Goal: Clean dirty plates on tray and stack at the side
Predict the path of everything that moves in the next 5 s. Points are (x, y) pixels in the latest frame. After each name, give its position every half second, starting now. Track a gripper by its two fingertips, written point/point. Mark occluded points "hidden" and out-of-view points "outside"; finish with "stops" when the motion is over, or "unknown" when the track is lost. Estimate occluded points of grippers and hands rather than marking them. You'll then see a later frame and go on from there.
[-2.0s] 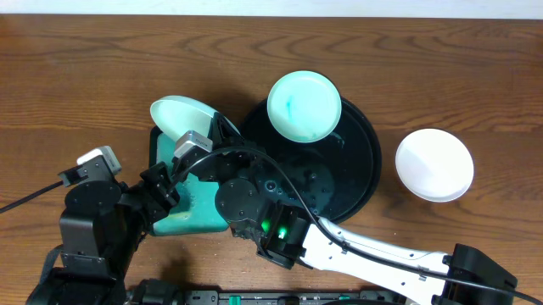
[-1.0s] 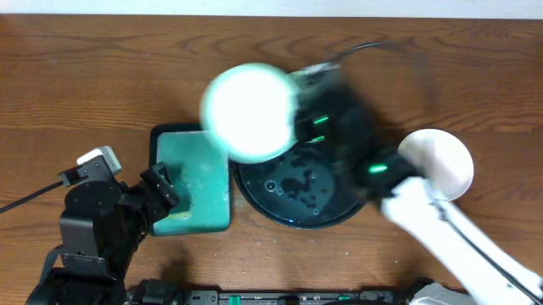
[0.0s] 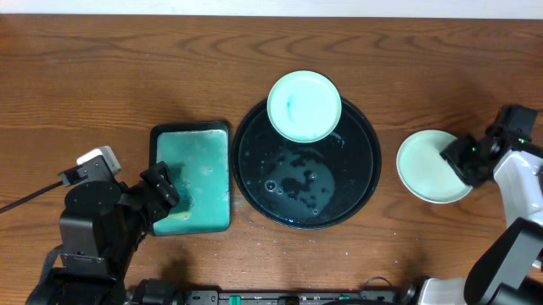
mint green plate: (304, 106) (305, 117) (306, 130) (307, 142) (306, 166) (295, 169) (296, 170) (294, 174) (292, 179) stops
green sponge: (176, 191) (176, 191) (176, 191) (176, 191) (176, 191) (176, 192) (178, 191) (193, 178) (207, 166) (229, 159) (286, 174)
robot's left gripper: (123, 181)/(160, 164) (123, 181)/(160, 164) (123, 181)/(160, 164) (123, 181)/(160, 165) (123, 181)/(160, 165) (125, 189)/(165, 172) (147, 194)/(169, 180) (174, 188)/(176, 187) (176, 174)/(178, 173) (231, 152)/(233, 152) (287, 164)/(289, 164)
robot's right gripper: (443, 152)/(455, 168) (365, 95)/(385, 98) (332, 112)/(346, 111) (344, 134)/(344, 134) (342, 166)/(342, 166) (323, 171)/(333, 174) (327, 158)/(340, 157) (329, 158)/(343, 157) (328, 161)/(344, 159) (323, 172)/(323, 172) (325, 173)/(325, 173)

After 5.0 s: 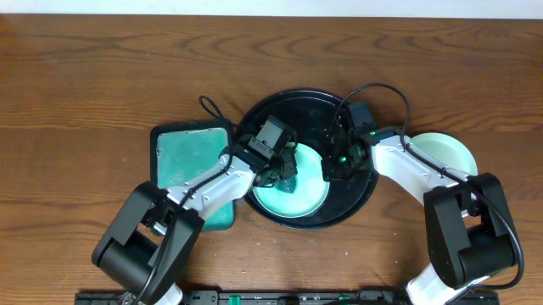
green sponge: (286, 174) (271, 170) (259, 175) (282, 174) (281, 190) (271, 178) (284, 172) (302, 177) (289, 186) (289, 182) (293, 175)
robot's left gripper: (287, 164)/(289, 164) (260, 164)/(262, 163) (251, 172)/(253, 171) (294, 169)/(296, 168) (291, 192)/(293, 192) (264, 165)/(266, 166) (290, 165)/(292, 165) (317, 173)/(318, 173) (299, 181)/(301, 180) (256, 171)/(258, 171) (292, 163)/(294, 163)

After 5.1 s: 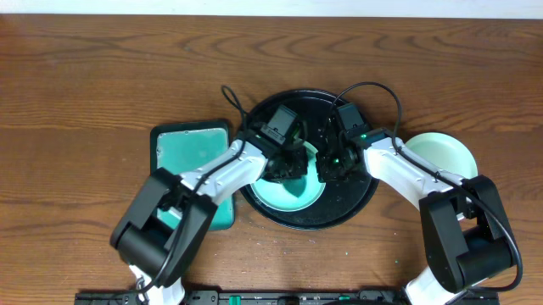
mint green plate: (287, 175) (286, 175) (286, 175) (286, 175) (287, 175) (287, 175) (287, 175) (273, 164) (227, 153) (199, 141) (194, 125)
green sponge: (294, 174) (281, 168) (268, 163) (272, 165) (272, 171) (225, 164) (195, 170) (187, 175) stops
robot's left gripper: (304, 169)/(305, 169) (296, 186)/(298, 186) (248, 162)/(250, 162) (277, 156)/(279, 156) (307, 179)/(309, 179) (241, 160)/(244, 160) (175, 172)/(184, 169) (160, 166)/(183, 156) (144, 168)/(179, 152) stops
robot's right gripper: (322, 173)/(322, 173) (322, 173)/(322, 173) (322, 174)/(322, 174) (321, 174)/(321, 174) (322, 174)/(322, 174) (322, 174)/(322, 174) (320, 174)/(324, 173) (316, 166)/(316, 166) (257, 118)/(257, 118) (220, 122)/(220, 122) (226, 109)/(226, 109)

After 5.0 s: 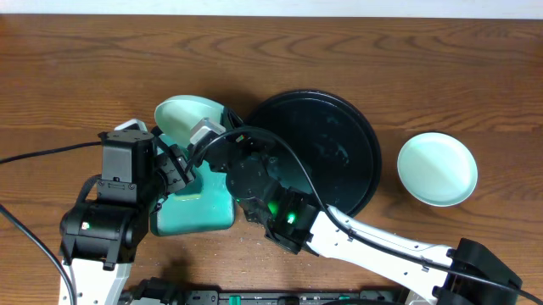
mint green plate: (193, 124) (194, 122) (196, 121) (196, 120) (196, 120) (230, 122) (347, 116) (427, 134) (442, 150) stops
robot's right gripper: (226, 109)/(226, 109) (226, 107)/(226, 107) (227, 106)/(227, 106) (227, 106)/(227, 106) (227, 106)/(227, 106) (262, 107)/(262, 107) (385, 96)/(385, 96) (478, 161)/(478, 162) (431, 129)/(439, 134) (440, 145)/(440, 145) (423, 185)/(423, 185)

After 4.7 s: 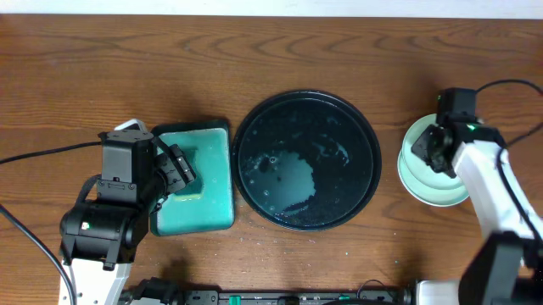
mint green plate: (442, 152) (442, 152) (442, 152) (438, 164) (435, 175) stops
robot's right gripper: (433, 157)/(433, 157) (413, 190)/(413, 191) (450, 153)/(450, 153) (429, 185)/(429, 185) (414, 178)/(414, 178) (339, 152)/(374, 142) (347, 146)/(386, 127) (370, 194)/(416, 175) (363, 184)/(405, 170) stops

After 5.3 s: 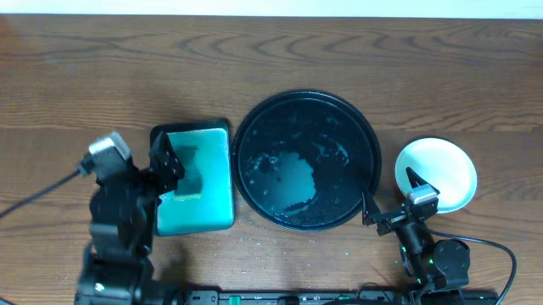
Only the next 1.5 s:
robot's left gripper: (123, 145)/(159, 132) (134, 175)/(167, 168) stops

